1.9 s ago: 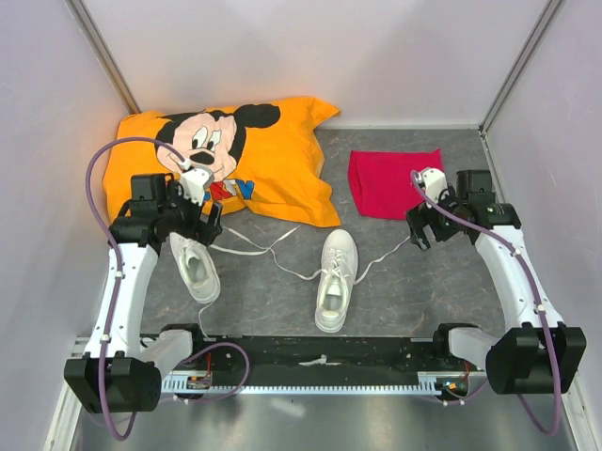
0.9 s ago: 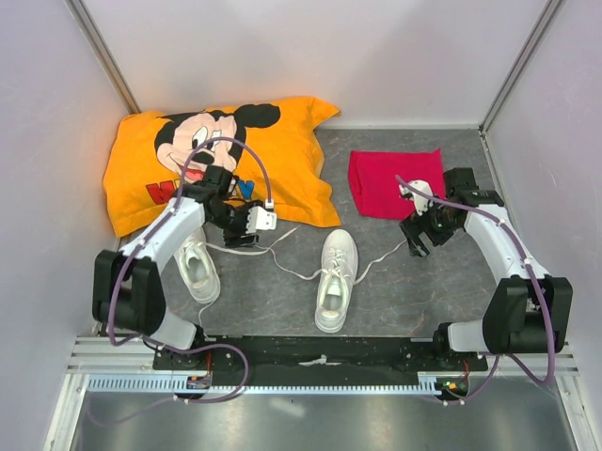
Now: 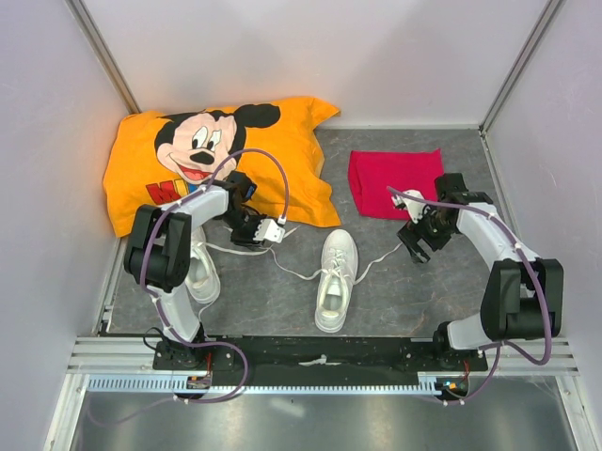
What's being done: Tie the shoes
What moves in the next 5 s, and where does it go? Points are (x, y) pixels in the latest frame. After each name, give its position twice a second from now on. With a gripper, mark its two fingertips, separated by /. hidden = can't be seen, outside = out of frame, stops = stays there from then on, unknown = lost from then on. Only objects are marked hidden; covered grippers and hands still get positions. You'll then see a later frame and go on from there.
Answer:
white shoelace: (322, 262) (322, 262) (324, 263) (330, 260) (334, 261) (334, 262) (334, 262) (332, 255) (319, 252) (296, 269) (290, 279)
robot's left gripper: (258, 241)/(255, 249) (256, 246)/(256, 247) (257, 246)/(257, 247) (263, 225)/(263, 225) (247, 235)/(247, 235) (250, 243)/(250, 243) (251, 244)/(251, 244) (252, 242)/(252, 242) (249, 245)/(249, 245) (240, 284)/(240, 284) (239, 295)/(239, 295)
robot's right gripper: (414, 260)/(432, 240) (404, 259)/(418, 237) (398, 257)/(409, 236) (406, 242)/(406, 242) (389, 218)/(402, 191) (396, 247)/(402, 224) (396, 255)/(399, 242) (396, 241)/(396, 241) (346, 195)/(346, 195) (255, 244)/(255, 244) (241, 281)/(244, 255)

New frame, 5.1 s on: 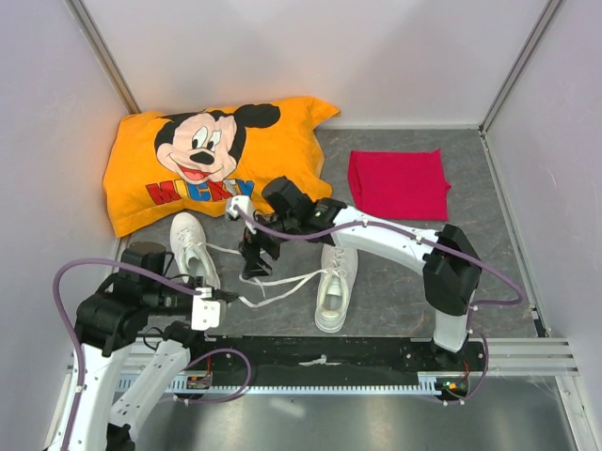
white shoelace: (289, 280) (293, 273) (305, 256) (313, 252) (311, 256) (311, 257) (311, 257) (311, 257) (310, 254) (306, 244) (306, 274)
robot's left gripper: (240, 295)/(240, 295) (258, 263)/(258, 263) (295, 202)/(295, 202) (320, 200)/(320, 200) (316, 222)/(316, 222) (309, 226)/(309, 226) (309, 229)/(309, 229) (309, 229)/(309, 229) (309, 227)/(309, 227) (279, 208)/(279, 208) (258, 288)/(258, 288)
robot's right gripper: (244, 274)/(247, 249) (280, 232)/(285, 209) (334, 231)/(343, 214) (350, 256)/(357, 243) (306, 274)/(308, 259) (279, 277)/(286, 259) (278, 279)/(287, 262) (276, 271)/(276, 271) (277, 272)/(277, 272) (308, 248)/(308, 248) (349, 271)/(349, 271)

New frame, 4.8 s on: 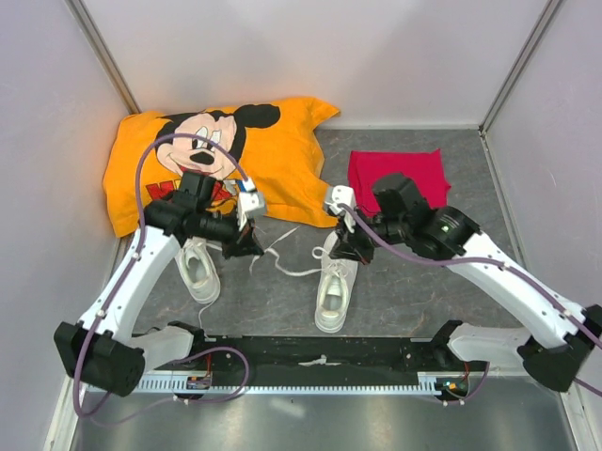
white shoelace: (307, 264) (306, 286) stops
robot's left gripper: (264, 252)/(264, 252) (258, 288)/(257, 298) (308, 233)/(310, 242) (331, 249)/(333, 255) (335, 256)/(337, 261) (337, 262)/(337, 262) (338, 259)/(338, 259) (337, 262)/(337, 262) (337, 265)/(337, 265) (335, 266)/(336, 267) (319, 251)/(322, 258)
robot's right gripper: (330, 253)/(330, 253) (357, 275)/(357, 275) (353, 271)/(353, 271) (352, 273)/(352, 273) (351, 272)/(351, 272) (352, 276)/(352, 276) (349, 275)/(349, 275) (337, 265)/(337, 265) stops

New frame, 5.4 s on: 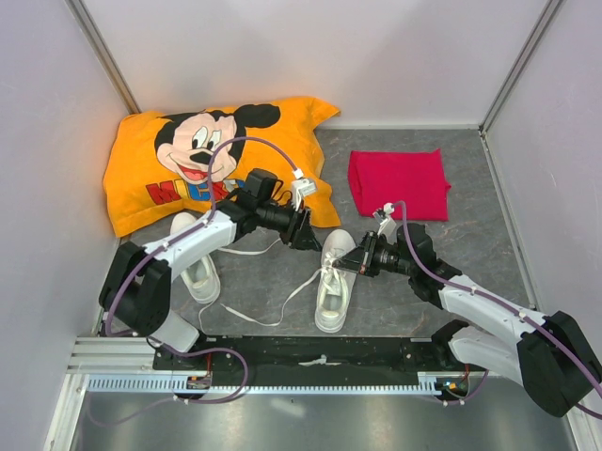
white shoelace: (303, 288) (303, 288) (303, 288) (303, 288) (303, 288) (303, 286) (303, 285) (303, 285) (303, 285) (309, 280) (322, 268)
robot's left gripper: (318, 242)/(322, 248) (326, 241)/(330, 245) (327, 251)/(331, 252) (330, 253)/(332, 254) (330, 252)/(330, 252) (325, 248)/(325, 248) (326, 247)/(326, 247) (327, 247)/(327, 247) (327, 249)/(327, 249) (327, 250)/(327, 250) (318, 242)/(318, 242)
robot's right gripper: (334, 264)/(334, 264) (334, 264)/(334, 264) (334, 264)/(334, 264) (334, 264)/(334, 264) (334, 264)/(335, 264) (330, 269)/(342, 252) (309, 305)/(307, 273) (289, 326)/(279, 305) (286, 328)/(279, 315) (285, 324)/(285, 324) (330, 264)/(330, 264)

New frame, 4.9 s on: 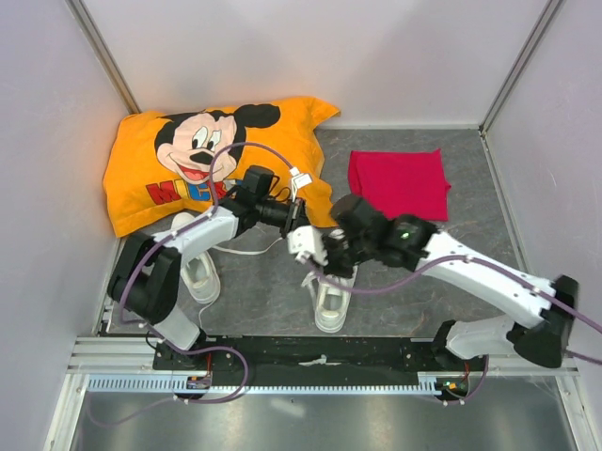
white shoelace: (321, 269) (333, 264) (326, 261) (319, 263) (311, 265) (327, 269) (340, 278) (337, 275) (335, 270) (330, 272) (329, 276)
robot's left gripper: (321, 244)/(321, 244) (292, 232)/(292, 232) (264, 226)/(264, 226) (242, 233)/(242, 233) (216, 243)/(216, 243) (230, 260)/(230, 260) (279, 287)/(279, 287) (274, 270)/(274, 270) (258, 255)/(258, 255) (234, 266)/(234, 266) (241, 277)/(241, 277)
robot's right gripper: (315, 273)/(315, 273) (395, 267)/(395, 267) (429, 277)/(429, 277) (436, 281)/(436, 281) (434, 273)/(434, 273) (428, 257)/(428, 257) (380, 272)/(380, 272) (356, 269)/(356, 269) (398, 247)/(398, 247) (429, 271)/(429, 271) (418, 280)/(419, 278)

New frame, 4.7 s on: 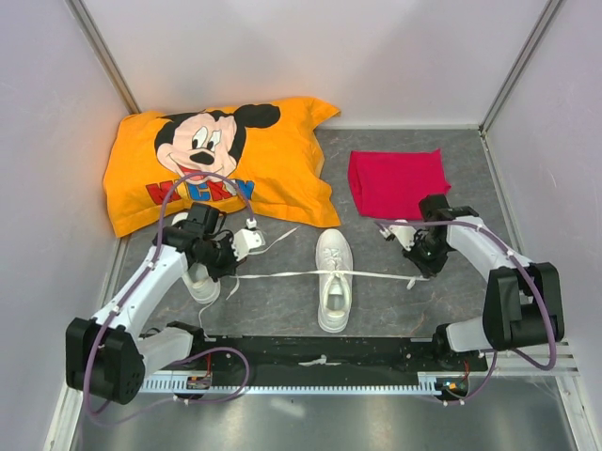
white shoelace: (328, 274) (329, 277) (330, 280) (330, 280) (330, 280) (330, 280) (330, 280) (332, 280) (333, 279) (340, 277) (343, 275)
robot's left gripper: (235, 273)/(235, 273) (242, 270)/(245, 280) (264, 259)/(265, 281) (297, 242)/(293, 265) (304, 274)/(302, 284) (304, 286)/(302, 293) (306, 284)/(305, 293) (308, 289)/(308, 289) (314, 276)/(314, 276) (322, 256)/(322, 256) (323, 257)/(323, 257)
robot's right gripper: (425, 276)/(425, 276) (412, 273)/(421, 260) (408, 250)/(423, 228) (399, 184)/(423, 156) (401, 234)/(417, 209) (405, 256)/(419, 232) (405, 259)/(418, 236) (406, 260)/(419, 237) (410, 272)/(422, 249) (397, 273)/(402, 260) (385, 285)/(391, 270)

